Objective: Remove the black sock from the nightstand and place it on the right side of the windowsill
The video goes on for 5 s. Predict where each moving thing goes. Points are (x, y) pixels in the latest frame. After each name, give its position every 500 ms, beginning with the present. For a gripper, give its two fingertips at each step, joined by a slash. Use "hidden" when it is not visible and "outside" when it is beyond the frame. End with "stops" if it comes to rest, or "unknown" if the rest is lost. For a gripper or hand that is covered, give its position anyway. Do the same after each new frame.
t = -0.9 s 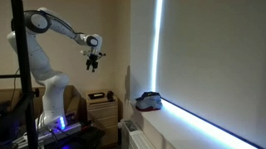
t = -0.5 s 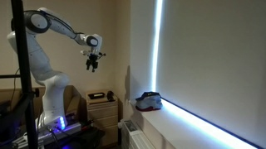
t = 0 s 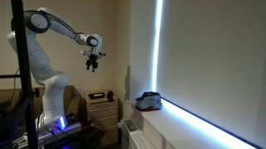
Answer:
gripper: (93, 72)/(88, 70) (97, 76)/(93, 74) (99, 78)/(95, 76) (104, 83)/(100, 82) (107, 83)/(104, 82) (108, 84)/(104, 82) (110, 87)/(106, 85) (110, 88)/(106, 86) (111, 93)/(107, 91) (112, 94)/(109, 93) (112, 95)/(111, 94)

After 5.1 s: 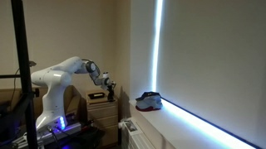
black sock: (111, 96) (112, 87) (114, 78) (116, 70) (117, 68) (119, 65) (120, 79) (121, 94) (125, 96) (143, 93) (152, 95)
gripper: (112, 95)/(112, 94) (114, 89)/(114, 89) (114, 76)/(114, 76) (118, 67)/(118, 67) (121, 60)/(121, 60) (120, 61)/(120, 61) (121, 75)/(121, 75) (122, 93)/(122, 93) (124, 93)/(124, 93) (145, 86)/(145, 86) (159, 90)/(159, 90)

